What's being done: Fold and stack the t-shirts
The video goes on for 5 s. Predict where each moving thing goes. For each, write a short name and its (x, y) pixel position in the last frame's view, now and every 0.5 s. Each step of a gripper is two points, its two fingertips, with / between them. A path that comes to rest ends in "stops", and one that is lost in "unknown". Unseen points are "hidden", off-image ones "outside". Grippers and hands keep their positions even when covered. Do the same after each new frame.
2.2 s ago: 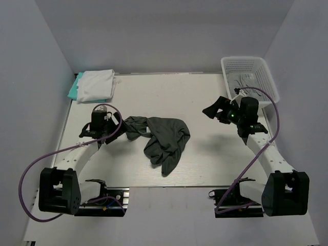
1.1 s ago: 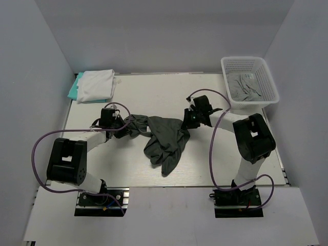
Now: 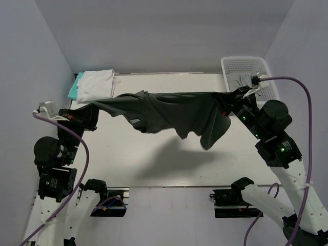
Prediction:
dark green t-shirt: (171, 113) (165, 123) (165, 131) (165, 131) (165, 131) (165, 131) (165, 130) (165, 125) (164, 120) (164, 119) (165, 117)
robot's left gripper: (98, 99)/(98, 99) (110, 93)/(110, 93) (108, 112)/(121, 103) (125, 137)/(138, 130) (125, 143)/(138, 136) (122, 143)/(136, 136) (123, 144)/(137, 137) (123, 138)/(137, 131) (121, 133)/(135, 127) (115, 126)/(129, 119) (120, 123)/(129, 118)
robot's right gripper: (214, 92)/(214, 92) (193, 96)/(193, 96) (188, 110)/(203, 110) (183, 137)/(198, 134) (178, 157)/(188, 153) (181, 151)/(181, 151) (184, 132)/(184, 132) (187, 84)/(187, 84) (181, 68)/(195, 65) (160, 118)/(173, 111) (164, 160)/(174, 148)

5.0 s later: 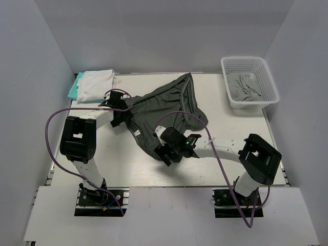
dark green t-shirt: (165, 117) (165, 117) (162, 113) (154, 108) (156, 100) (155, 90) (154, 80) (170, 61) (165, 105) (167, 133) (167, 133)
robot's left gripper: (119, 124)/(129, 118) (127, 118)/(127, 118) (126, 101)/(126, 101) (118, 74)/(118, 74) (99, 54)/(99, 54) (98, 44)/(98, 44) (118, 20)/(118, 20) (120, 31)/(120, 31) (130, 137)/(132, 135) (124, 134)/(137, 129) (127, 149)/(139, 141)
robot's right gripper: (164, 160)/(174, 148) (166, 152)/(168, 149) (173, 136)/(173, 136) (191, 104)/(191, 104) (218, 82)/(218, 82) (224, 65)/(224, 65) (202, 38)/(202, 38) (215, 40)/(215, 40) (202, 139)/(203, 138) (190, 135)/(205, 131) (183, 122)/(198, 121)

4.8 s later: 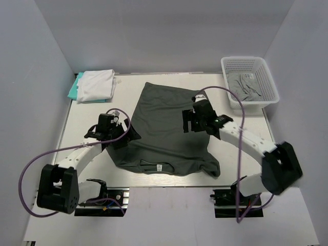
dark green t-shirt: (167, 133) (168, 130) (171, 124) (176, 123) (177, 122) (176, 124) (173, 131) (173, 131) (165, 120) (163, 116) (162, 116)
robot's left gripper: (128, 144)/(140, 137) (130, 138)/(142, 130) (142, 92)/(154, 87) (153, 89)/(164, 86) (149, 119)/(162, 117) (142, 142)/(155, 138) (125, 142)/(141, 137) (131, 117)/(145, 112) (129, 100)/(142, 96) (128, 95)/(141, 91) (121, 134)/(135, 128)
robot's right gripper: (184, 127)/(199, 125) (187, 120)/(201, 121) (195, 140)/(210, 142) (195, 136)/(211, 137) (200, 126)/(215, 128) (204, 134)/(218, 138) (202, 140)/(216, 143) (200, 109)/(215, 113) (199, 108)/(212, 111) (196, 104)/(210, 105) (203, 143)/(217, 147)

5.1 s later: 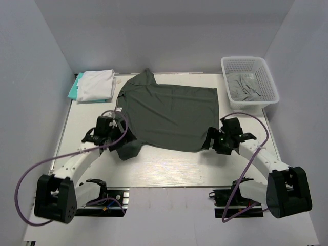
robot's left gripper: (122, 146)/(136, 139) (122, 161)/(135, 152) (121, 159)/(134, 150) (119, 157)/(132, 148) (118, 158)/(131, 149) (119, 155)/(129, 148) (124, 151)/(124, 151) (121, 148)/(121, 148) (121, 152)/(121, 152) stops
robot's right gripper: (203, 147)/(216, 151) (203, 145)/(204, 145) (199, 129)/(199, 129) (190, 112)/(193, 113) (194, 118)/(204, 119) (195, 116)/(205, 116) (198, 115)/(198, 115) (206, 121)/(206, 121) (205, 127)/(210, 128) (190, 117)/(204, 118) (190, 114)/(196, 115)

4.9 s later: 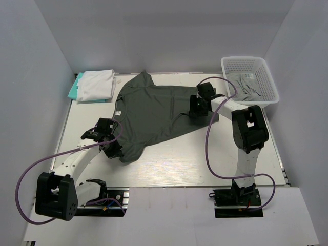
dark green t-shirt: (158, 113) (158, 113) (158, 113) (162, 122) (166, 132) (166, 133) (165, 131) (164, 118) (163, 114) stops
robot's left gripper: (122, 155)/(122, 155) (122, 155)/(122, 155) (121, 154)/(121, 154) (121, 162)/(121, 162) (114, 175)/(124, 168) (121, 148)/(135, 139) (130, 126)/(142, 117) (131, 110)/(144, 103) (118, 133)/(132, 125) (119, 163)/(130, 156) (128, 155)/(128, 155)
robot's right gripper: (190, 114)/(198, 115) (194, 115)/(194, 115) (198, 115)/(198, 115) (219, 144)/(219, 144) (224, 161)/(236, 165) (207, 134)/(223, 138) (198, 122)/(212, 124) (194, 104)/(207, 106) (199, 109)/(213, 113) (210, 127)/(224, 133) (214, 137)/(227, 143)

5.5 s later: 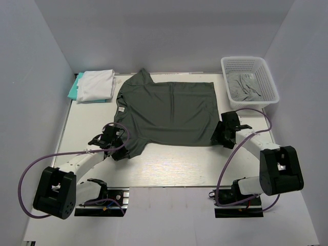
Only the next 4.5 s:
dark green t-shirt: (163, 114) (165, 112) (165, 107) (165, 103) (165, 103) (165, 103) (164, 113) (164, 124) (163, 127) (163, 127)
robot's left gripper: (128, 156)/(128, 156) (132, 144)/(132, 144) (135, 119)/(135, 119) (133, 106)/(133, 106) (122, 99)/(135, 91) (124, 122)/(137, 115) (121, 131)/(134, 123) (117, 149)/(130, 140) (129, 145)/(142, 138) (132, 144)/(145, 137)
robot's right gripper: (213, 141)/(224, 145) (217, 140)/(217, 140) (214, 120)/(214, 120) (214, 106)/(214, 106) (205, 99)/(218, 103) (197, 113)/(210, 116) (200, 122)/(212, 126) (201, 142)/(215, 145) (200, 136)/(213, 138) (200, 136)/(213, 139)

